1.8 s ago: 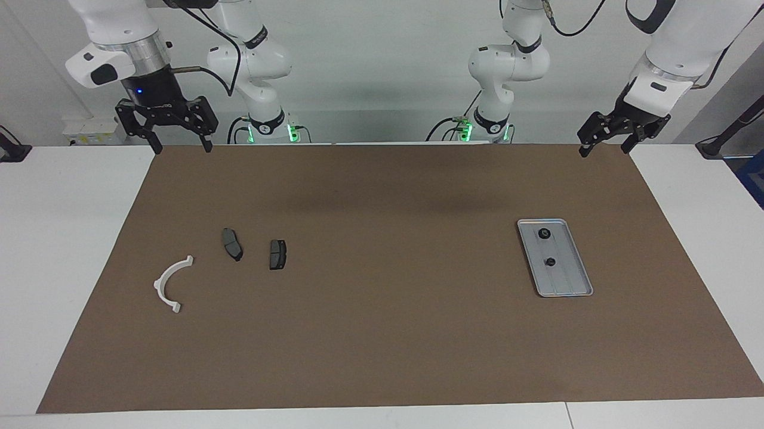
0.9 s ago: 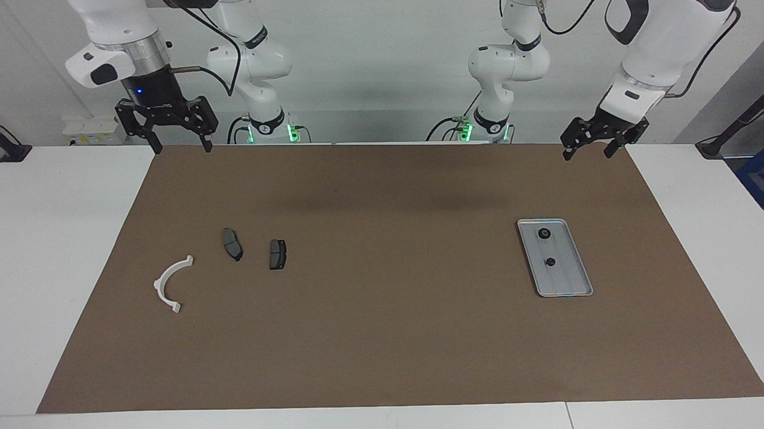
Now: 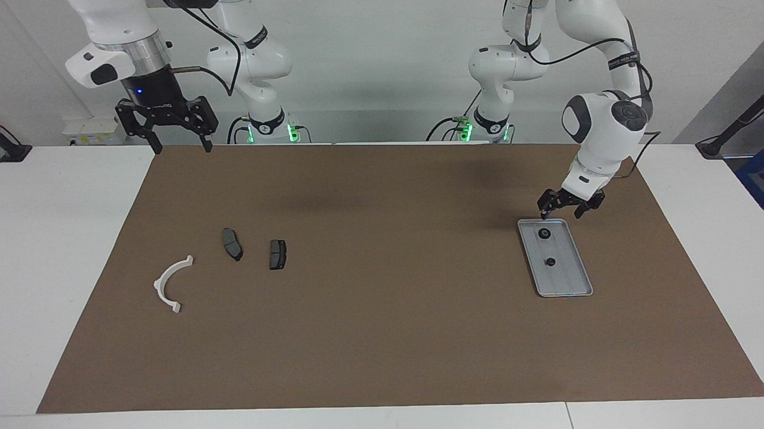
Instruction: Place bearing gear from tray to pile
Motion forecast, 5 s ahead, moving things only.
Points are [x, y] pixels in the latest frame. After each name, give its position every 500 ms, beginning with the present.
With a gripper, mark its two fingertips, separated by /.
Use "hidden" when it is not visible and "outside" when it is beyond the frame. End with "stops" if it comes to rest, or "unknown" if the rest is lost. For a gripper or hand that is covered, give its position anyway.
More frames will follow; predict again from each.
larger black bearing gear: [544, 234] [544, 234] [544, 234] [545, 233] [552, 228] [541, 221] [432, 213] [409, 231] [403, 241] stops
robot's left gripper: [545, 218]/[577, 216] [536, 232]/[566, 231] [530, 236]/[558, 235] [532, 233]/[556, 233] [542, 235]/[553, 235] [541, 222]/[554, 220] [421, 214]/[432, 210] [397, 241]/[408, 237] [395, 245]/[406, 241] [390, 246]/[414, 239] [462, 221]/[496, 213]

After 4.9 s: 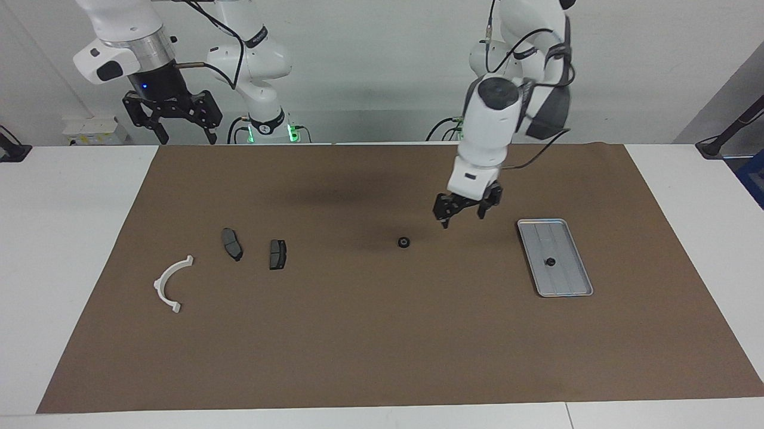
larger black bearing gear: [403, 242] [403, 242] [403, 242] [403, 242] [403, 242] [403, 242] [403, 242] [403, 243] [362, 244] [268, 260] [221, 290]
robot's left gripper: [446, 227]/[479, 218] [583, 175]/[621, 169] [599, 143]/[639, 138] [579, 153]/[618, 149] [553, 151]/[593, 150] [551, 150]/[591, 149] [552, 151]/[591, 150] [562, 201]/[595, 200] [557, 250]/[587, 249] [549, 266]/[579, 264] [541, 261]/[569, 260]
robot's right gripper: [167, 141]/[212, 142] [235, 144]/[273, 151] [308, 165]/[340, 175] [364, 203]/[393, 214] [391, 228]/[419, 240] [394, 238]/[420, 249] [392, 239]/[416, 250] [398, 244]/[408, 249] [371, 245]/[382, 250] [248, 260]/[263, 260] [217, 291]/[231, 290]

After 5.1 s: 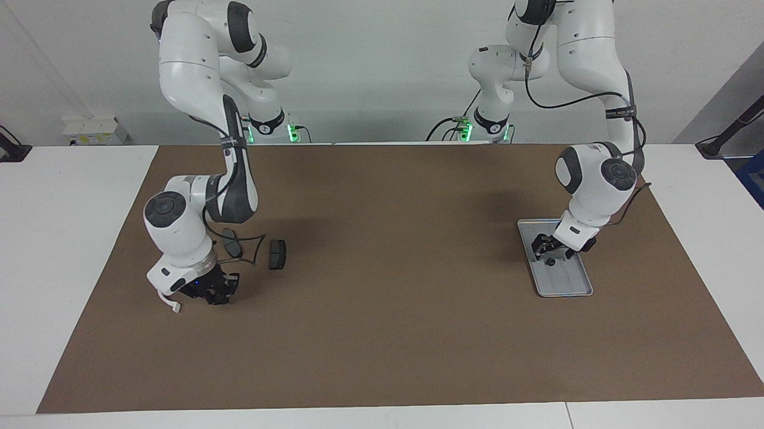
smaller black bearing gear: [550, 261] [550, 261] [543, 259] [469, 240] [402, 231] [399, 240] stops
robot's left gripper: [540, 259]/[568, 258] [545, 260]/[558, 260] [547, 257]/[555, 257] [459, 239]/[467, 236] [396, 232]/[403, 230] [392, 245]/[398, 242] [388, 249]/[408, 241] [504, 230]/[538, 220] [643, 180]/[678, 176] [621, 175]/[654, 172] [576, 163]/[615, 162]
robot's right gripper: [212, 301]/[225, 300] [209, 306]/[223, 304] [201, 300]/[236, 296] [200, 253]/[240, 247] [201, 239]/[242, 233] [203, 239]/[244, 233] [219, 236]/[260, 232] [276, 226]/[313, 231] [346, 227]/[377, 238] [384, 231]/[411, 245] [386, 241]/[412, 255]

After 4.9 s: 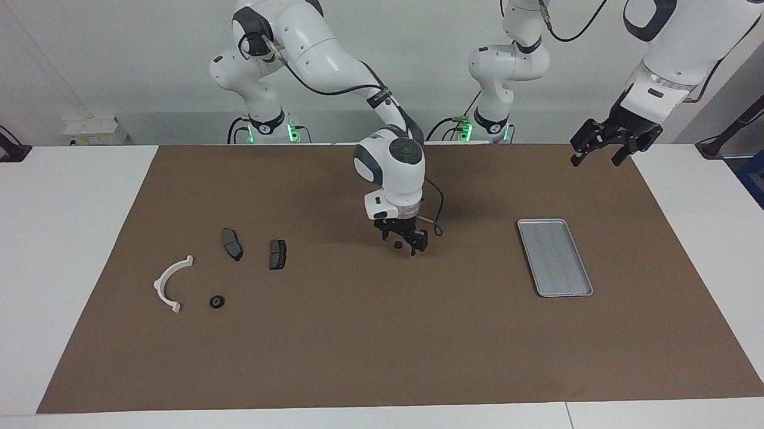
smaller black bearing gear: [398, 244] [398, 244] [398, 244] [375, 249] [303, 279] [257, 300] stops
robot's right gripper: [386, 240]/[413, 254] [386, 243]/[409, 256] [394, 248]/[401, 252] [373, 247]/[380, 251] [272, 281]/[282, 282] [252, 308]/[262, 308] [246, 310]/[259, 309] [229, 305]/[266, 304] [216, 279]/[255, 279] [194, 174]/[236, 174] [198, 143]/[241, 142]

